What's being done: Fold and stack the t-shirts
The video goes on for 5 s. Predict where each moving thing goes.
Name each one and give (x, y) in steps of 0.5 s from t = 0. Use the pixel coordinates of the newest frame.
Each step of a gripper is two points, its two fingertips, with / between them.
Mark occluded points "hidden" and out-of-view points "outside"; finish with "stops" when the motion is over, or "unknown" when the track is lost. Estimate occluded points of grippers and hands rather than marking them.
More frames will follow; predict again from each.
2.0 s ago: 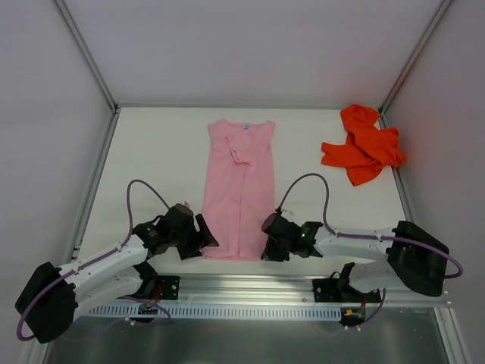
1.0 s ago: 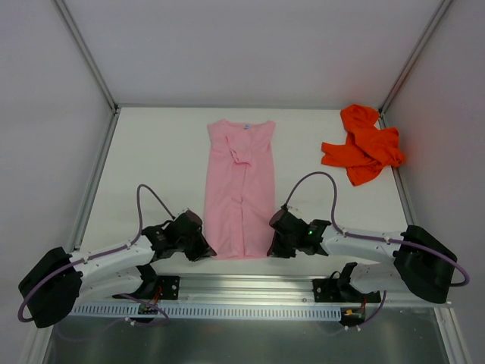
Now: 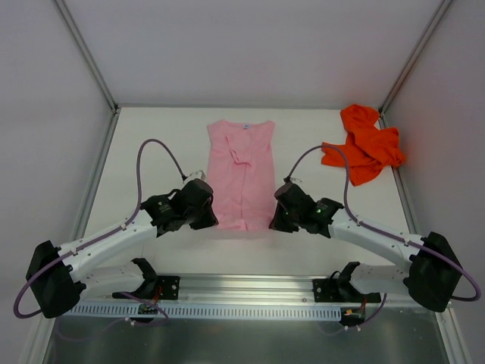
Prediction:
pink t-shirt: (241, 176) (241, 169) (240, 162) stops
robot's left gripper: (216, 221)/(216, 221) (209, 188)/(210, 188) (213, 165)/(214, 165) (214, 160)/(215, 160) (217, 162)/(218, 162) (208, 156)/(227, 152) (205, 126)/(228, 122) (212, 156)/(213, 156) (218, 160)/(218, 160) (217, 144)/(219, 143) (210, 140)/(212, 140)
robot's right gripper: (271, 226)/(271, 226) (265, 190)/(265, 190) (258, 169)/(258, 169) (258, 162)/(258, 162) (256, 163)/(256, 163) (254, 151)/(260, 154) (249, 134)/(259, 137) (264, 141)/(264, 141) (265, 158)/(265, 158) (265, 152)/(265, 152) (266, 150)/(266, 150)

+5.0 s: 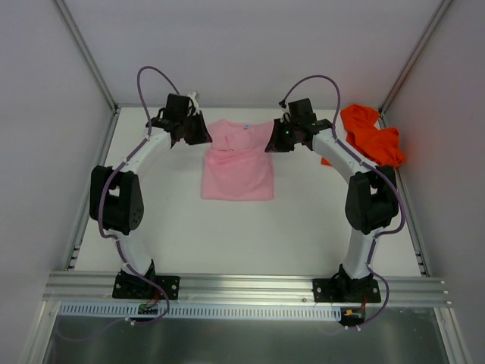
robot's left gripper: (210, 140)/(212, 140) (214, 166)/(214, 166) (219, 150)/(220, 150) (203, 127)/(225, 123) (192, 156)/(215, 152) (195, 161)/(217, 157) (197, 163)/(219, 158) (197, 162)/(219, 158) (198, 162)/(219, 157) (197, 163)/(219, 158) (194, 166)/(216, 160)
robot's right gripper: (266, 150)/(266, 150) (268, 152)/(268, 152) (270, 153)/(270, 153) (267, 160)/(278, 161) (264, 152)/(279, 150) (261, 161)/(272, 159) (259, 148)/(267, 147) (264, 155)/(264, 155) (271, 153)/(271, 153) (268, 156)/(282, 154) (272, 153)/(291, 150)

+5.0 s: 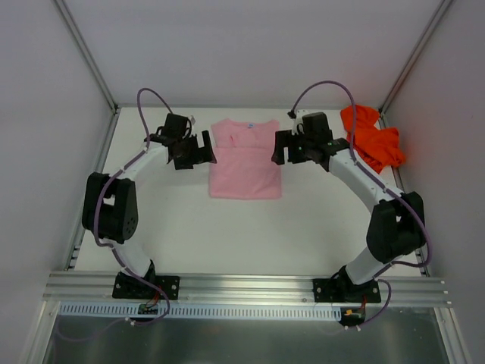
pink t-shirt: (246, 160) (246, 160) (246, 160) (246, 160) (246, 163) (246, 180) (241, 191) (242, 188) (242, 184) (240, 182) (239, 175)
robot's left gripper: (193, 167)/(216, 161) (199, 191)/(217, 184) (205, 195)/(219, 188) (214, 197)/(218, 195) (217, 197)/(218, 196) (214, 219)/(215, 218) (204, 224)/(204, 224) (203, 199)/(204, 199) (204, 182)/(205, 182) (207, 168)/(207, 168) (210, 156)/(211, 156)
robot's right gripper: (272, 158)/(291, 155) (274, 195)/(290, 197) (277, 197)/(284, 198) (279, 195)/(280, 195) (279, 196)/(279, 196) (282, 220)/(282, 220) (287, 219)/(287, 219) (290, 199)/(290, 199) (284, 181)/(284, 181) (279, 161)/(279, 161) (273, 152)/(273, 152)

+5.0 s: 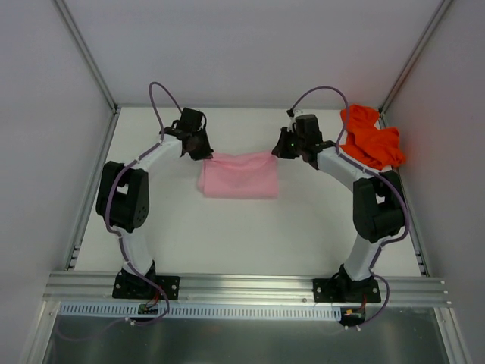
robot's left gripper: (210, 156)/(211, 156) (210, 155)/(211, 155) (206, 151)/(217, 147) (212, 128)/(216, 126) (226, 150)/(227, 150) (226, 148)/(226, 148) (221, 142)/(222, 141) (216, 139)/(218, 139) (215, 156)/(216, 155) (213, 148)/(215, 147) (207, 138)/(213, 135)
robot's right gripper: (273, 152)/(273, 152) (274, 154)/(274, 154) (273, 154)/(281, 155) (270, 133)/(270, 133) (269, 158)/(269, 158) (270, 154)/(270, 154) (264, 141)/(268, 141) (273, 141)/(279, 140) (276, 162)/(280, 162) (273, 162)/(278, 162) (273, 146)/(279, 146)

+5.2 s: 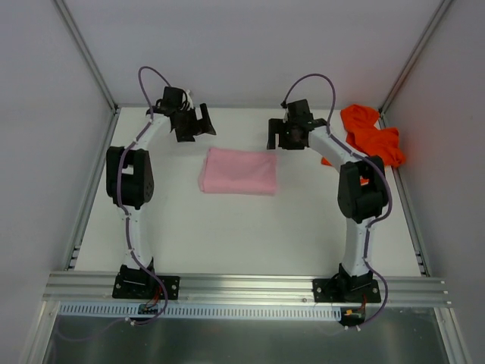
pink t-shirt: (239, 171) (239, 171) (239, 171) (239, 171) (239, 171) (237, 170) (235, 169) (222, 162) (183, 145) (155, 136) (153, 135)
robot's left gripper: (195, 140)/(215, 133) (192, 170)/(213, 164) (172, 162)/(198, 158) (156, 156)/(184, 154) (186, 176)/(207, 173) (199, 171)/(217, 166) (210, 170)/(211, 170) (196, 147)/(197, 147) (157, 141)/(158, 141) (126, 126)/(127, 126) (122, 130)/(123, 129)
robot's right gripper: (268, 148)/(287, 148) (272, 171)/(294, 172) (286, 165)/(309, 166) (300, 165)/(326, 168) (305, 172)/(329, 176) (307, 171)/(331, 176) (312, 168)/(338, 174) (317, 161)/(344, 167) (319, 150)/(348, 156) (314, 148)/(342, 154) (311, 147)/(339, 153)

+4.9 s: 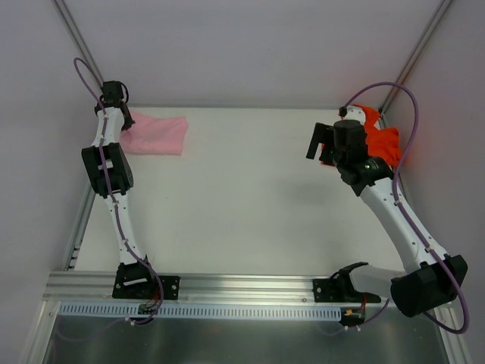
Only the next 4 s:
robot's left gripper: (124, 129)/(125, 129) (115, 142)/(135, 136) (119, 115)/(145, 107) (155, 128)/(177, 119) (173, 139)/(190, 133) (172, 154)/(189, 148) (166, 135)/(191, 128) (150, 147)/(179, 146) (152, 194)/(178, 192)
robot's right gripper: (312, 147)/(340, 153) (306, 148)/(333, 153) (300, 145)/(326, 148) (308, 152)/(335, 154) (306, 154)/(333, 156) (306, 155)/(332, 157) (307, 151)/(334, 153) (313, 153)/(341, 155) (323, 172)/(350, 179)

